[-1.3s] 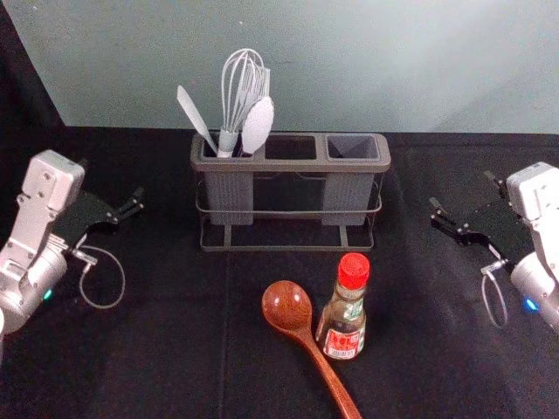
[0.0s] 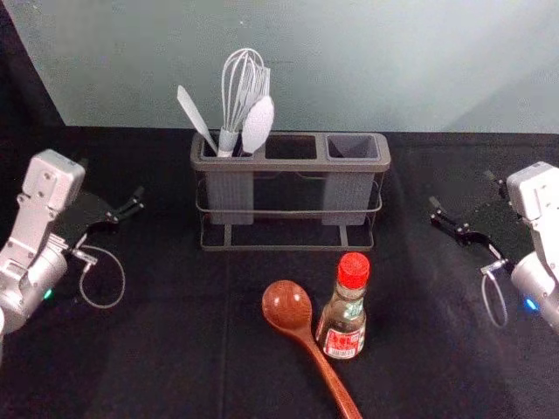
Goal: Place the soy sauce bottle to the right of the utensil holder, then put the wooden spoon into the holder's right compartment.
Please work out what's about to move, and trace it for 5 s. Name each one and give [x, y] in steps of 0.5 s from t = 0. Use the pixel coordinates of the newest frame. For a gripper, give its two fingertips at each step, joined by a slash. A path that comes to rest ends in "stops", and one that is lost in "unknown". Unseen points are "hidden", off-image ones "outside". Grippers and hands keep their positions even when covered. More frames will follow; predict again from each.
soy sauce bottle with red cap: [344, 312] [344, 312] [344, 312] [344, 312] [344, 312] [344, 312] [344, 312] [344, 312] [348, 309] [370, 294] [392, 280]
robot's right gripper: [437, 214]/[487, 188] [435, 216]/[485, 190] [444, 237]/[494, 207] [428, 266]/[477, 230] [404, 284]/[449, 244] [372, 304]/[415, 259] [340, 303]/[383, 257] [326, 299]/[369, 254] [324, 290]/[357, 256] [339, 277]/[355, 259] [389, 243]/[407, 228]

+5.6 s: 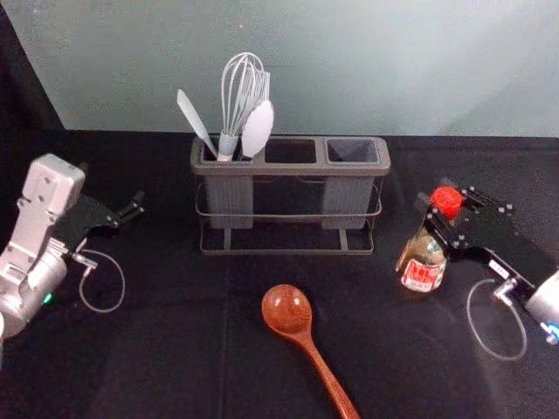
soy sauce bottle with red cap: [428, 243] [425, 221] [423, 209] [418, 194] [414, 192] [413, 196] stops
robot's right gripper: [425, 205]/[443, 193] [423, 184]/[441, 173] [420, 172]/[437, 162] [413, 159]/[430, 151] [407, 158]/[424, 150] [402, 159]/[437, 142] [407, 165]/[456, 140] [390, 199]/[442, 172] [347, 244]/[399, 216] [312, 280]/[363, 248] [301, 292]/[349, 259]

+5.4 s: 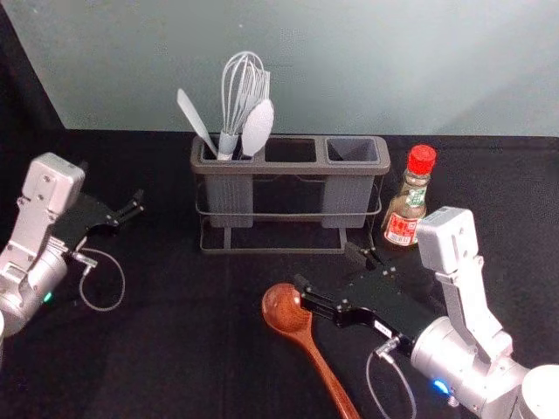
wooden spoon: [307, 342] [307, 342] [307, 342] [307, 342] [307, 342] [307, 342] [307, 342] [314, 339] [330, 331] [347, 320] [368, 295]
robot's right gripper: [301, 291]/[350, 258] [298, 295]/[346, 263] [276, 317]/[324, 284] [270, 320]/[317, 287] [262, 332]/[308, 300] [262, 335]/[308, 303] [264, 334]/[309, 302] [265, 331]/[304, 303] [272, 322]/[311, 294] [304, 303]/[345, 273] [326, 273]/[371, 241]

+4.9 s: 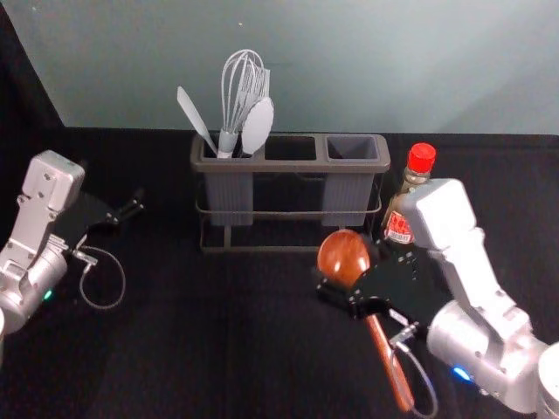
wooden spoon: [363, 302] [385, 265] [396, 257] [396, 258] [391, 227] [384, 180] [375, 120] [367, 82] [361, 59] [355, 57] [354, 88]
robot's right gripper: [321, 283]/[364, 251] [348, 243]/[396, 212] [361, 235]/[412, 204] [361, 235]/[411, 204] [361, 216]/[412, 186] [350, 148]/[401, 117] [338, 93]/[390, 61] [332, 51]/[384, 19] [326, 22]/outside [323, 34]/[374, 7] [323, 62]/[371, 37]

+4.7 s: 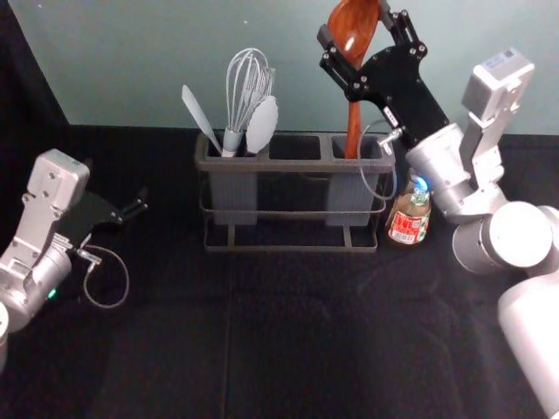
wooden spoon: [354, 70] [354, 100] [354, 118] [352, 126] [351, 129] [357, 134] [364, 140] [368, 144] stops
robot's right gripper: [321, 46]/[371, 19] [325, 73]/[373, 49] [326, 93]/[372, 70] [328, 100]/[374, 77] [329, 102]/[375, 79] [327, 106]/[375, 82] [329, 104]/[386, 76] [362, 77]/[424, 49] [435, 57]/[503, 31] [471, 77]/[537, 53] [464, 126]/[520, 103]

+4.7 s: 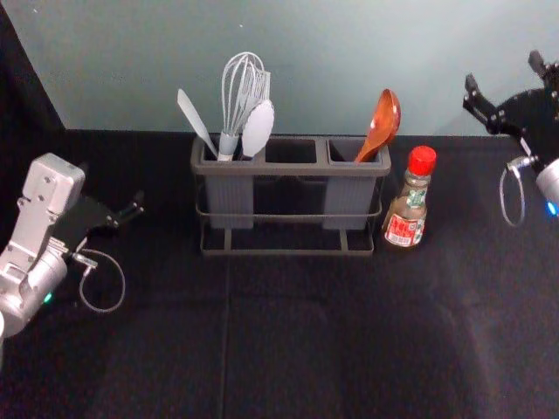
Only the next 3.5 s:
robot's right gripper: [471, 93]/[533, 69] [458, 140]/[512, 118] [447, 163]/[497, 142] [445, 169]/[495, 149] stops

